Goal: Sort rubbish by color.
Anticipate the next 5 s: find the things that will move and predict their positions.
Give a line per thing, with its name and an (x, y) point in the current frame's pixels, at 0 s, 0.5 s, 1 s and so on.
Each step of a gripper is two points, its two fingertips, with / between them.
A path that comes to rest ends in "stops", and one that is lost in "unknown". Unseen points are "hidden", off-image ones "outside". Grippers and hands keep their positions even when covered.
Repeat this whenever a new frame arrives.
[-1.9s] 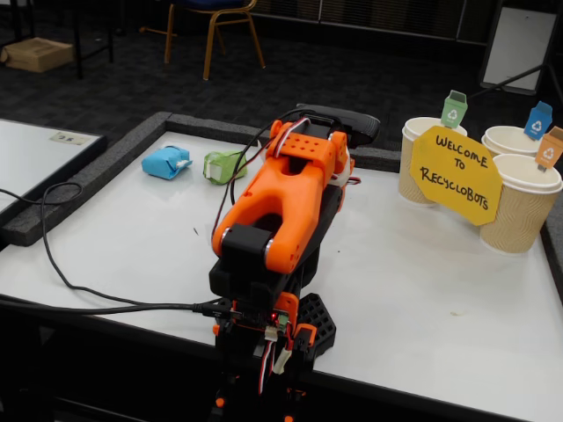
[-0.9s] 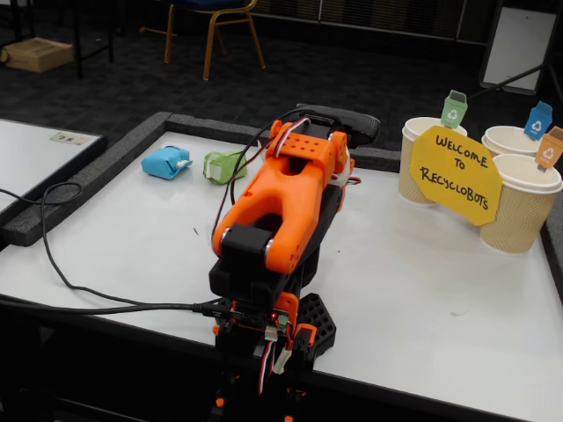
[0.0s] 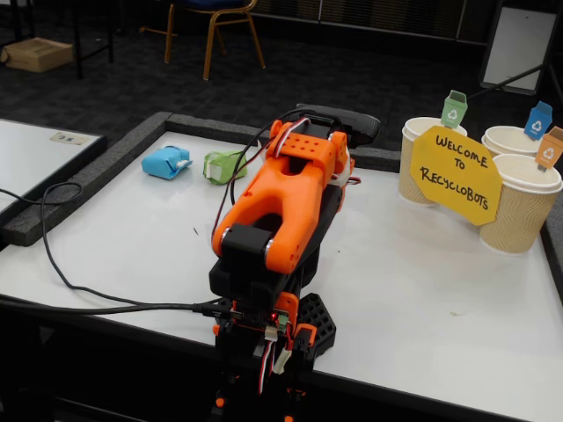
gripper: (327, 225)/(327, 225) (327, 225)/(327, 225) (327, 225)/(327, 225) (323, 213)/(323, 213) (329, 153)/(329, 153) (321, 124)/(321, 124) (286, 109)/(286, 109) (265, 109)/(264, 109) (269, 115)/(269, 115) (277, 116)/(277, 116) (293, 118)/(293, 118)

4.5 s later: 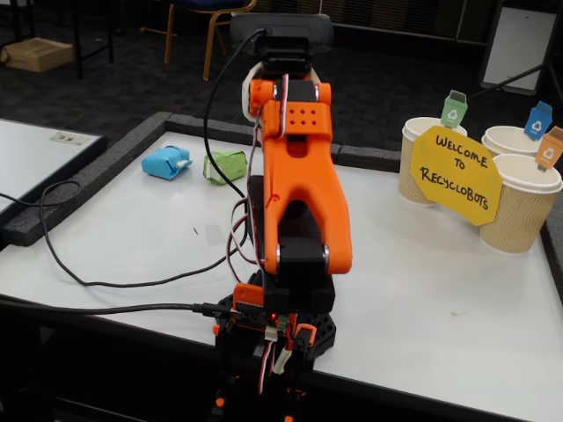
gripper: (277, 116)/(277, 116) (293, 118)/(293, 118) (298, 123)/(298, 123) (287, 140)/(287, 140) (284, 136)/(284, 135) (286, 128)/(286, 128) (278, 155)/(278, 151) (294, 164)/(294, 159) (296, 169)/(297, 156) (302, 168)/(300, 154) (304, 179)/(300, 167)

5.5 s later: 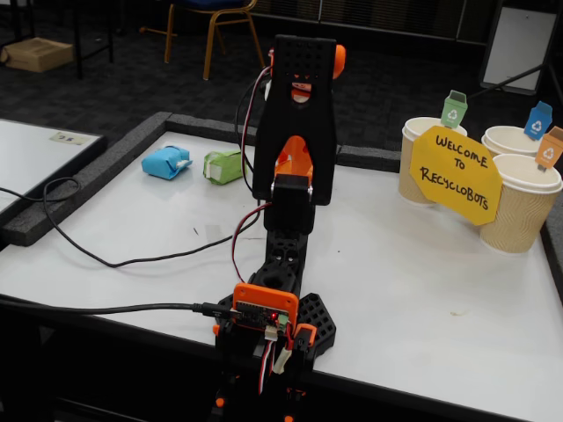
orange paper wad: (294, 173) (301, 174) (308, 175) (320, 152) (333, 113) (355, 92) (375, 93) (384, 91) (414, 93) (438, 95) (445, 101)
gripper: (296, 191)/(290, 179) (305, 188)/(302, 180) (310, 184)/(308, 179) (314, 169)/(312, 164) (322, 108)/(320, 102) (347, 98)/(346, 90) (358, 107)/(358, 98) (365, 105)/(365, 96) (417, 107)/(419, 97) (421, 108)/(423, 98) (429, 115)/(431, 105)

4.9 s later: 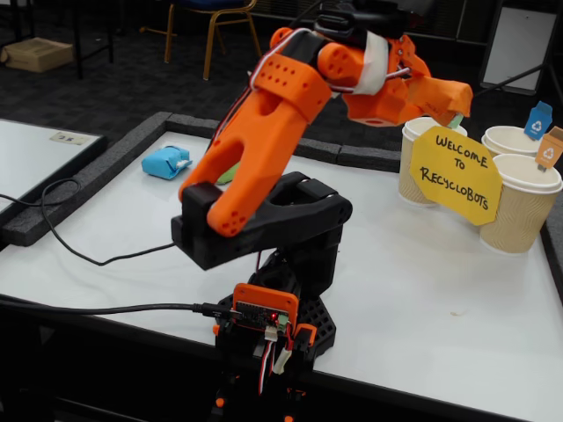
orange paper wad: (442, 98) (455, 113) (503, 91) (535, 115) (545, 115) (529, 174) (523, 187) stops
gripper: (426, 114)/(427, 104) (437, 126)/(439, 117) (480, 103)/(483, 94) (513, 124)/(516, 117) (526, 126)/(530, 115) (528, 123)/(536, 105) (523, 122)/(526, 116) (422, 82)/(422, 82) (328, 83)/(328, 83) (242, 98)/(242, 98) (227, 108)/(227, 108)

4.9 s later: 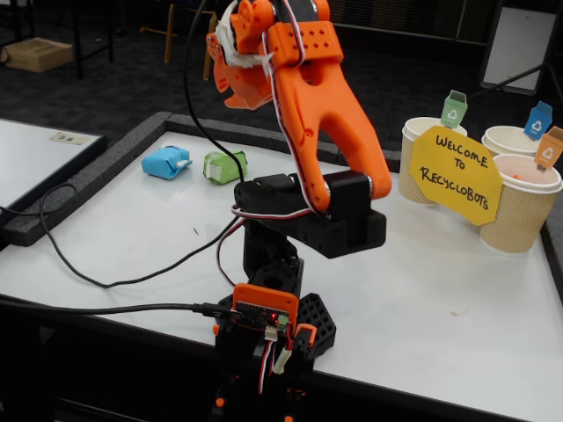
gripper: (227, 104)/(227, 104) (218, 112)/(218, 112) (209, 135)/(209, 135) (249, 148)/(246, 141) (226, 165)/(219, 156) (237, 159)/(225, 150) (233, 183)/(221, 175) (240, 174)/(236, 171) (265, 129)/(263, 125) (281, 87)/(278, 83) (320, 109)/(318, 104)

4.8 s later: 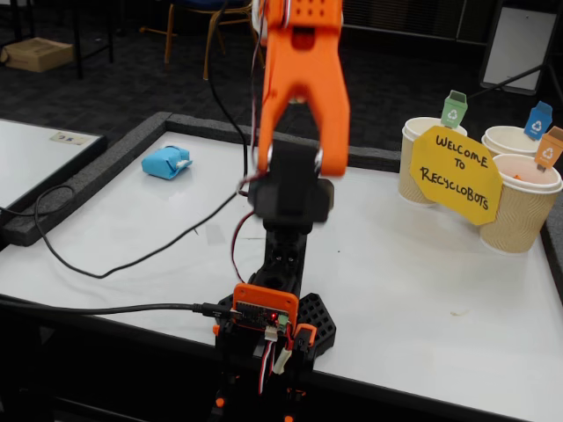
green paper wad: hidden hidden (395, 101) (404, 113) (413, 101) (428, 92) (446, 92) (451, 96) (453, 98) hidden hidden
gripper: (301, 101)/(299, 96) (342, 117)/(341, 112) (375, 126)/(375, 121) (384, 135)/(385, 130) (372, 133)/(373, 129) (414, 112)/(415, 107) (430, 105)/(431, 101) (432, 114)/(433, 108) (437, 115)/(440, 102) (441, 118)/(446, 99) (404, 87)/(404, 84)

